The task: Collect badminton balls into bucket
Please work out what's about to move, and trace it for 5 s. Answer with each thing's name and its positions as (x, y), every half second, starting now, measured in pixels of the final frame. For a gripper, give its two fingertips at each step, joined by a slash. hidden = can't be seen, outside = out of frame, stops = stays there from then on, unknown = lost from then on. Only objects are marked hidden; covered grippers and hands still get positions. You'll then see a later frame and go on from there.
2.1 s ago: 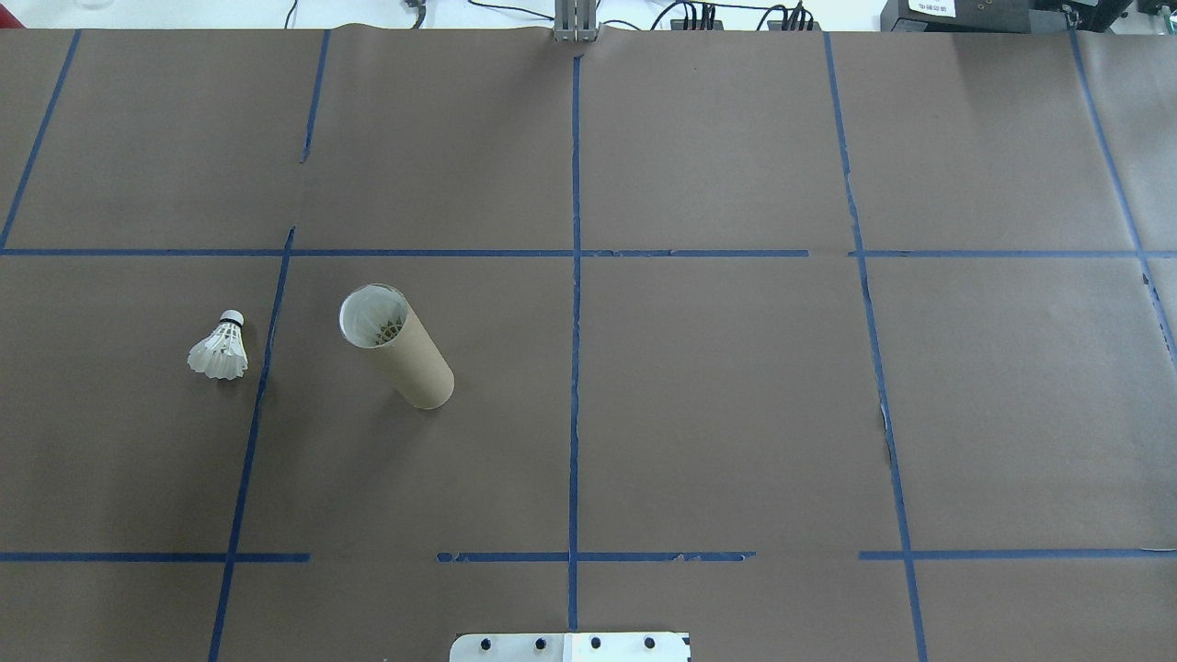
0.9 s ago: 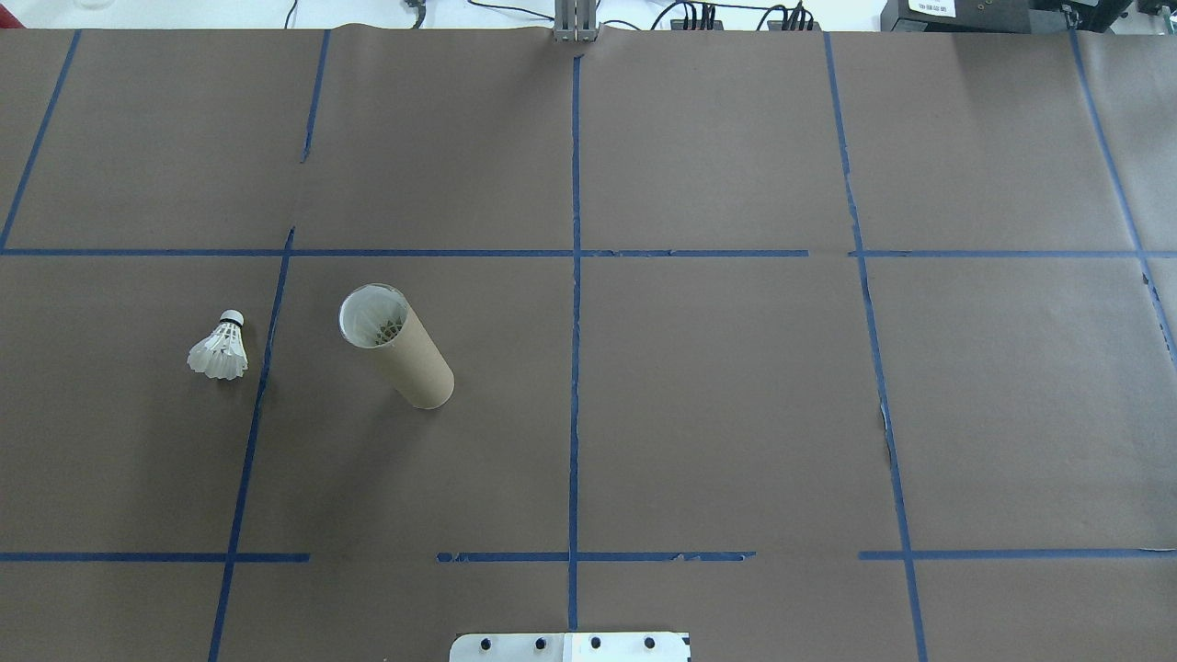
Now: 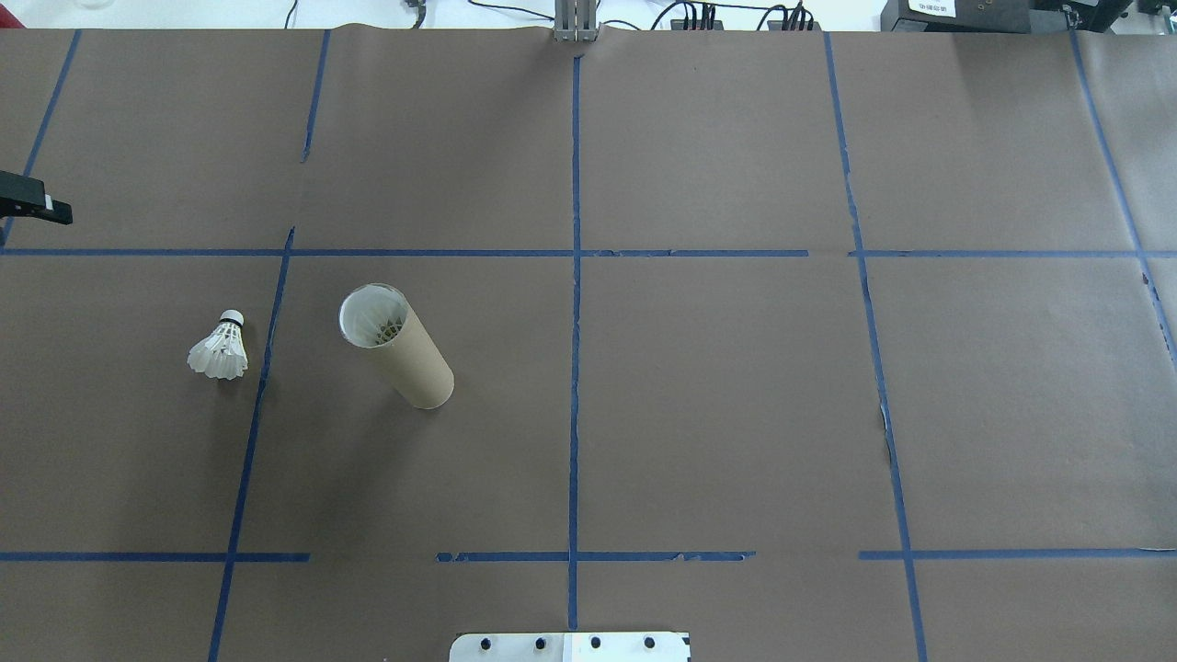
white shuttlecock: (221, 349) (221, 349) (221, 349) (221, 349) (221, 349) (222, 348) (222, 347) (221, 346) (217, 343) (180, 326) (131, 303)
black two-finger gripper: (72, 215)/(4, 241) (168, 265)/(120, 317) (237, 318)/(200, 384) (236, 323)/(208, 396) (226, 309)/(212, 384) (234, 312)/(227, 367) (233, 322)/(228, 349) (227, 326)/(223, 337) (223, 320)/(220, 331) (192, 301)/(186, 312) (149, 278)/(140, 289)

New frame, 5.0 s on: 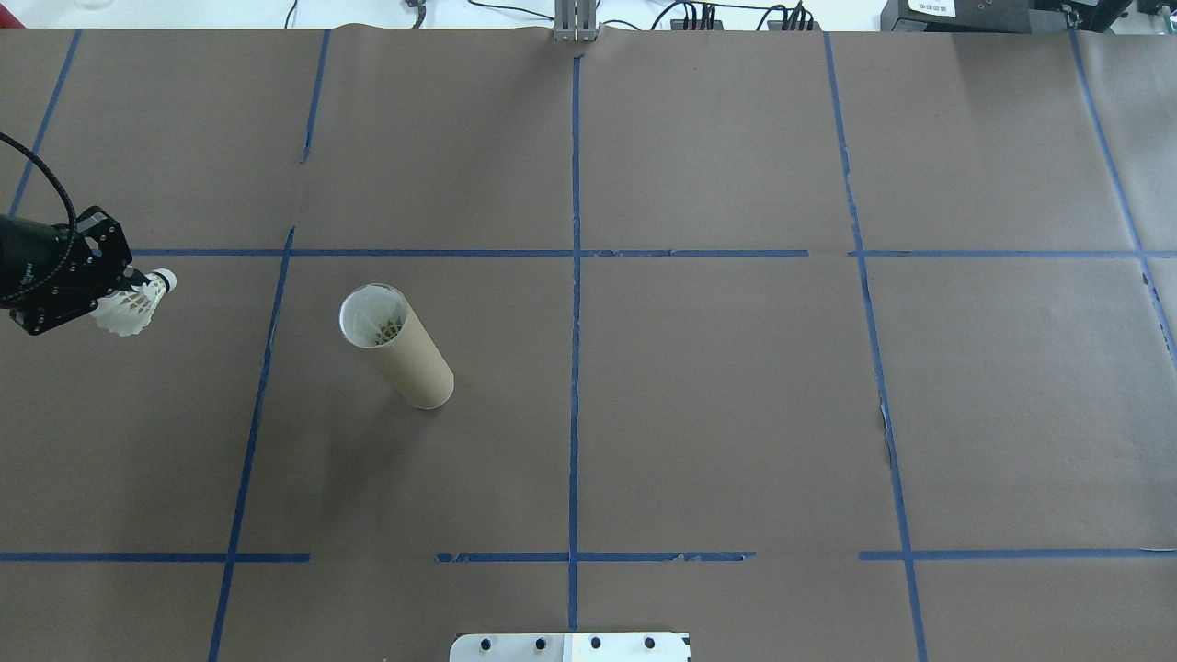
white shuttlecock: (131, 303) (156, 279) (228, 300) (306, 294) (337, 289) (339, 302) (337, 314) (371, 313) stops
black two-finger gripper: (149, 278)/(140, 289) (186, 255)/(175, 265) (263, 274)/(250, 283) (346, 272)/(334, 279) (377, 269)/(364, 278) (377, 283)/(364, 291) (375, 296)/(362, 303) (405, 287)/(336, 315) (405, 256)/(298, 287) (260, 200)/(150, 204) (123, 154)/(13, 136)

